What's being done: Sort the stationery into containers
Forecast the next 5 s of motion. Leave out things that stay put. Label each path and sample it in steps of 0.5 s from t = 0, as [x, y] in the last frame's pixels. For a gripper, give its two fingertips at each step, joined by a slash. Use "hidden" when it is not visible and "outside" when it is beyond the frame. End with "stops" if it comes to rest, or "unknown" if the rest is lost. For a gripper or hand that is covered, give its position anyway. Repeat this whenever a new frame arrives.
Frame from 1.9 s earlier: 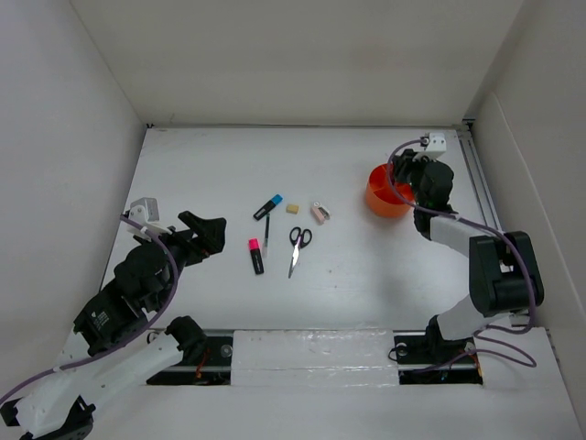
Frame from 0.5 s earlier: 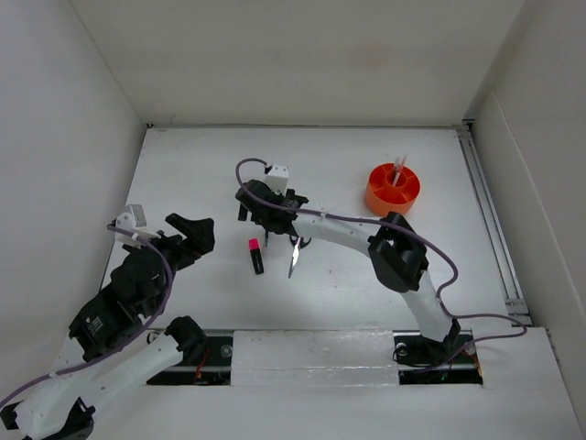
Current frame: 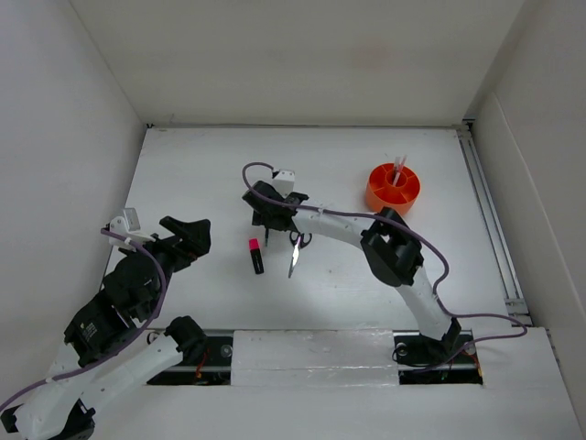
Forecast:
dark green pen: [266, 235] [273, 234] [276, 234] [282, 237] [315, 209] [362, 157] [376, 156] [390, 155] [398, 155] [398, 158] [399, 162]
black-handled scissors: [298, 248] [298, 248] [298, 248] [298, 249] [304, 250] [312, 249] stops
robot's left gripper: [178, 234]/[207, 219] [177, 234]/[206, 219] [176, 235]/[205, 220] [174, 235]/[202, 220] [174, 235]/[202, 220] [176, 234]/[204, 220] [183, 231]/[213, 218] [188, 230]/[220, 218] [192, 228]/[224, 218] [196, 228]/[228, 220] [198, 227]/[230, 221]
robot's right gripper: [263, 217]/[285, 219] [269, 219]/[286, 220] [274, 221]/[284, 221] [279, 221]/[279, 220] [311, 200]/[312, 199] [381, 141]/[381, 141] [398, 129]/[399, 128] [398, 135]/[399, 135] [399, 136]/[400, 136] [399, 140]/[400, 140] [399, 142]/[400, 142]

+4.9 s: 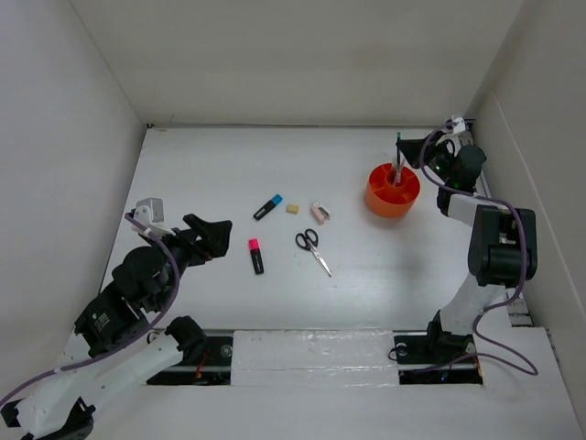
dark green pen: [398, 160] [399, 164] [397, 169] hidden hidden [397, 175] stops
robot's left gripper: [198, 227]/[230, 220] [197, 227]/[228, 221] [196, 227]/[228, 221] [197, 227]/[228, 221] [195, 227]/[226, 220] [201, 229]/[235, 218] [209, 228]/[244, 217] [259, 211]/[291, 205] [274, 198]/[303, 196] [280, 207]/[305, 207] [284, 208]/[303, 209]
robot's right gripper: [398, 142]/[399, 142] [399, 146]/[399, 146] [397, 152]/[398, 152] [397, 150]/[402, 147] [377, 126]/[402, 120] [330, 175]/[358, 170] [319, 229]/[349, 228] [358, 234]/[385, 237] [358, 241]/[386, 242] [357, 243]/[384, 243] [356, 246]/[383, 245]

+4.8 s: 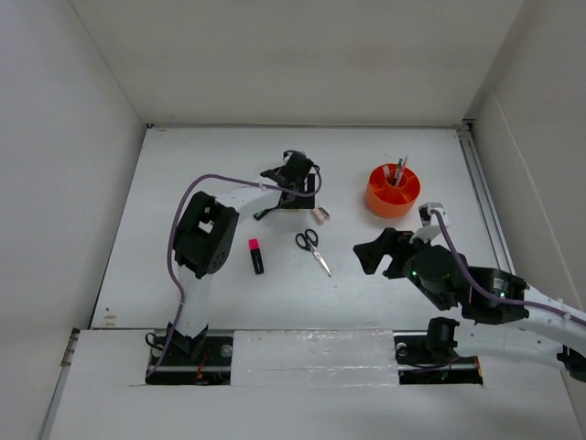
small yellow eraser: [292, 209] [292, 209] [292, 209] [291, 209] hidden [278, 188] [273, 190] [276, 188] [277, 184] [295, 170] [383, 110]
robot's left gripper: [284, 205]/[306, 205] [283, 208]/[300, 209] [286, 207]/[298, 208] [290, 207]/[297, 208] [289, 174]/[296, 172] [273, 185]/[279, 180] [267, 188]/[272, 183] [269, 187]/[274, 182] [270, 188]/[275, 182] [240, 189]/[264, 167] [197, 195]/[229, 176]
robot's right gripper: [354, 245]/[382, 244] [356, 246]/[383, 245] [356, 247]/[383, 246] [356, 249]/[382, 247] [324, 243]/[346, 239] [280, 221]/[296, 209] [272, 200]/[285, 192] [266, 191]/[273, 185] [269, 188]/[272, 186] [283, 180]/[286, 178] [377, 114]/[380, 113]

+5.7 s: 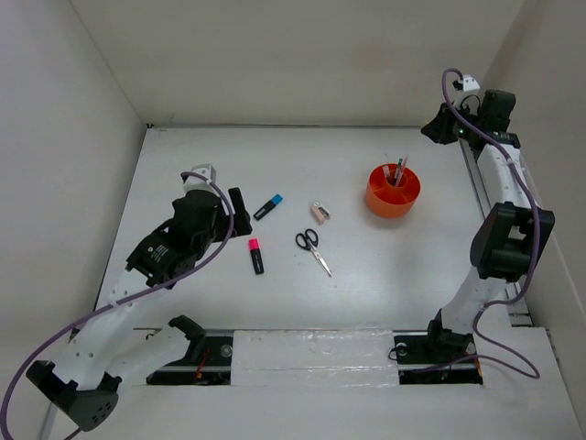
small yellow eraser: [425, 126] [414, 148] [409, 160] [412, 160] [409, 161] [409, 162] [409, 163] hidden hidden hidden hidden
robot's left gripper: [211, 220]/[247, 215] [212, 217]/[248, 212] [212, 217]/[247, 213] [212, 218]/[248, 213] [212, 218]/[248, 213] [212, 218]/[247, 213] [212, 217]/[247, 213] [211, 217]/[246, 213] [210, 217]/[245, 212] [205, 218]/[241, 210] [197, 221]/[232, 207]
robot's right gripper: [423, 130]/[425, 129] [411, 151]/[413, 151] [406, 165]/[408, 165] [408, 164]/[410, 164] [407, 166]/[409, 166] [404, 167]/[407, 167] [405, 167]/[408, 167] [402, 167]/[406, 167] [410, 162]/[415, 162] [410, 116]/[443, 123] [333, 167]/[360, 163]

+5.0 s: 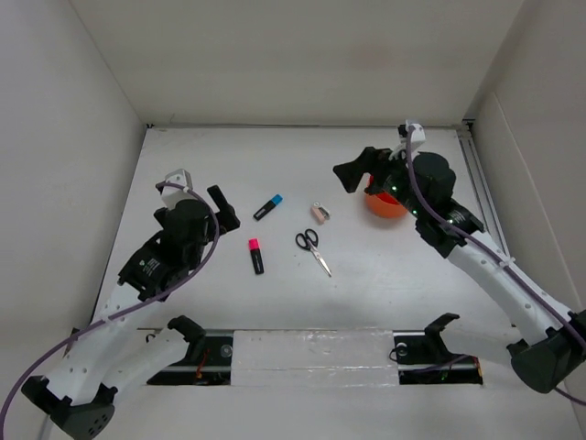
robot's left gripper: [197, 221]/[232, 207] [210, 225]/[242, 208] [223, 238]/[254, 222] [208, 220]/[242, 204] [201, 221]/[236, 207] [205, 221]/[240, 208] stops
robot's right gripper: [333, 167]/[359, 163] [322, 177]/[351, 169] [322, 194]/[346, 189] [326, 205]/[346, 201] [322, 197]/[335, 193] [317, 206]/[330, 200] [323, 209]/[334, 204] [326, 208]/[335, 204] [324, 209]/[333, 205] [323, 212]/[330, 208] [325, 209]/[325, 209]

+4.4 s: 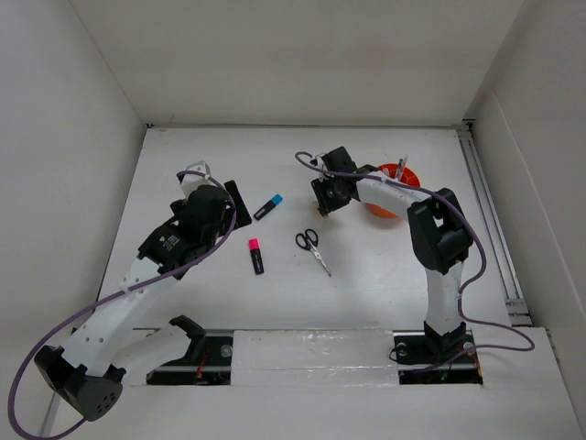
pink mini stapler: [320, 212] [319, 210] [325, 200] [364, 162] [415, 173] [428, 183] [418, 186] stops
robot's right gripper: [323, 212]/[330, 208] [325, 209]/[325, 209] [334, 206]/[334, 206] [376, 161]/[376, 161] [443, 177]/[443, 177] [437, 190]/[437, 190] [424, 187]/[424, 187] [425, 189]/[425, 189] [424, 191]/[424, 191] [423, 191]/[423, 191] [423, 184]/[423, 184]

